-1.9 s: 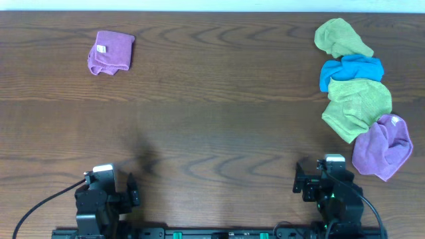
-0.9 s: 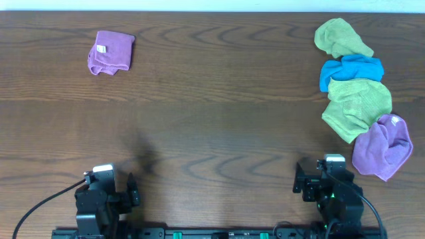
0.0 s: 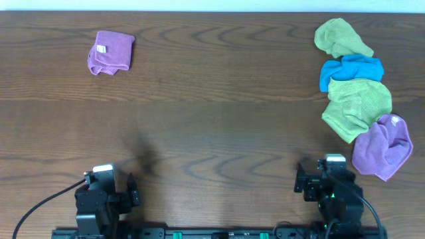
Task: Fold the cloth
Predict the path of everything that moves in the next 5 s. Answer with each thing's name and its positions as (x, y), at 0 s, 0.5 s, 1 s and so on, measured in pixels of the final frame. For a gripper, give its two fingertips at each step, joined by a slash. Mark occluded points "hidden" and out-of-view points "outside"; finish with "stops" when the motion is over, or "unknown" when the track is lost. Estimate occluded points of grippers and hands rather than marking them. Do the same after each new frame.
green cloth: (356, 107) (356, 107) (356, 107) (356, 107) (355, 106) (354, 104) (360, 103) (350, 121) (350, 121) (349, 121) (363, 94)
blue cloth: (351, 72) (351, 72) (351, 72) (351, 72) (351, 71) (351, 70) (351, 75) (328, 100) stops
robot's right gripper: (300, 164)/(335, 165) (315, 117)/(354, 118) (312, 80)/(349, 85) (355, 97)/(383, 119) (339, 85)/(363, 101) (343, 86)/(343, 86) (363, 79)/(363, 80) (372, 84)/(372, 84) (345, 103)/(364, 117) (346, 114)/(346, 114) (392, 75)/(392, 75)

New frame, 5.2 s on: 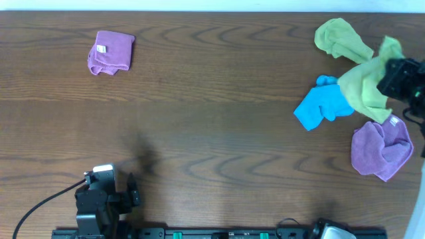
green cloth: (369, 82) (244, 93) (232, 102) (220, 111) (218, 113) (218, 113) (215, 110) (229, 97) (231, 94) (216, 98) (207, 90)
robot's left gripper: (97, 178)/(131, 174) (97, 178)/(131, 174) (97, 178)/(131, 174) (97, 178)/(131, 174) (96, 178)/(131, 174) (101, 176)/(134, 173) (102, 174)/(136, 172) (102, 167)/(136, 165) stops
robot's right gripper: (385, 60)/(385, 60) (243, 82)/(243, 82) (201, 85)/(216, 78) (241, 101)/(265, 99) (238, 127)/(257, 125) (236, 128)/(251, 128) (237, 132)/(237, 132) (230, 52)/(230, 52) (211, 73)/(211, 73) (201, 68)/(201, 68) (176, 72)/(196, 69)

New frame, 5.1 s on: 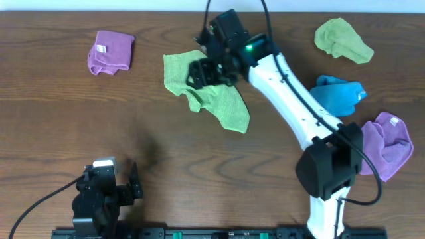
green cloth: (206, 88) (206, 88) (206, 88) (202, 95) (197, 108) stops
robot's left gripper: (100, 166)/(135, 164) (100, 166)/(135, 164) (100, 166)/(135, 164) (100, 166)/(135, 164) (101, 162)/(136, 160) (115, 132)/(148, 131) (142, 128)/(166, 121) (147, 147)/(163, 131) (153, 147)/(165, 129) (171, 141)/(179, 128) (173, 143)/(174, 142)
robot's right gripper: (190, 83)/(212, 80) (195, 102)/(215, 93) (185, 108)/(199, 101) (174, 130)/(174, 130) (169, 119)/(189, 105) (200, 105)/(228, 96) (232, 94)/(259, 90) (241, 114)/(266, 110) (240, 115)/(264, 112) (240, 117)/(264, 114) (238, 128)/(262, 129)

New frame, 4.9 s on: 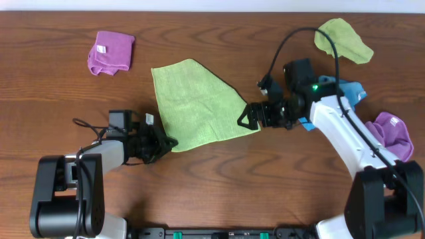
green cloth: (199, 107) (194, 109) (193, 109) (192, 108) (199, 79) (222, 62) (249, 53) (238, 60) (204, 91) (224, 111) (227, 108)
robot's left gripper: (176, 143)/(176, 142) (169, 141)/(169, 141) (169, 141)/(170, 141) (165, 139)/(166, 138) (154, 82)/(154, 82) (144, 29)/(144, 29) (146, 17)/(146, 17) (156, 53)/(162, 46) (126, 51)/(132, 42) (126, 52)/(133, 42) (131, 73)/(140, 56)
robot's right gripper: (239, 122)/(263, 121) (240, 132)/(262, 137) (232, 128)/(251, 132) (239, 132)/(239, 132) (240, 74)/(240, 74) (249, 24)/(249, 24) (257, 19)/(257, 19) (238, 37)/(238, 37) (212, 70)/(212, 70) (203, 71)/(203, 71) (214, 67)/(214, 67)

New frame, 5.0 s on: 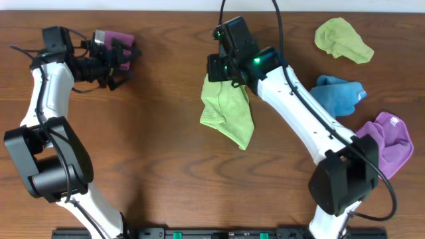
green cloth: (227, 108) (226, 104) (226, 104) (226, 104) (226, 104) (225, 104) (219, 104) (195, 102) (172, 100) (161, 93) (183, 89)
robot's left gripper: (132, 74)/(140, 57) (141, 90)/(150, 73) (136, 89)/(144, 73) (131, 85)/(141, 71) (131, 85)/(141, 71) (131, 85)/(141, 71) (131, 85)/(141, 71) (130, 84)/(139, 70) (117, 85)/(125, 70) (117, 82)/(125, 67) (116, 78)/(124, 65)
robot's right gripper: (216, 66)/(216, 66) (218, 68)/(241, 69) (211, 99)/(230, 99) (215, 97)/(230, 99) (213, 107)/(225, 109) (206, 108)/(214, 109) (207, 110)/(210, 111) (188, 90)/(188, 90) (152, 69)/(152, 69) (147, 50)/(147, 50) (185, 70)/(185, 70)

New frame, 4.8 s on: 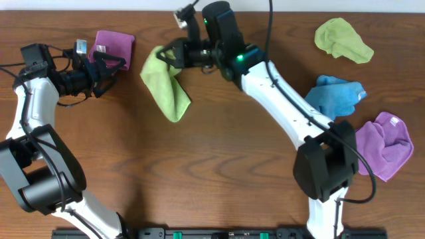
green cloth: (165, 84) (219, 101) (236, 106) (236, 106) (234, 107) (231, 107) (222, 117) (212, 131) (210, 135) stops
robot's left gripper: (116, 78)/(124, 65) (116, 78)/(124, 64) (116, 78)/(124, 64) (117, 77)/(124, 64) (117, 77)/(124, 64) (117, 77)/(124, 64) (117, 77)/(124, 64) (116, 75)/(123, 63) (115, 87)/(121, 72) (113, 97)/(123, 82) (138, 143)/(145, 126)
robot's right gripper: (160, 55)/(160, 55) (245, 89)/(257, 90) (248, 91)/(268, 90) (221, 96)/(235, 90) (214, 101)/(226, 96) (208, 113)/(208, 113) (201, 122)/(202, 121) (179, 160)/(192, 142) (203, 133)/(227, 119) (220, 141)/(247, 128) (240, 158)/(267, 155)

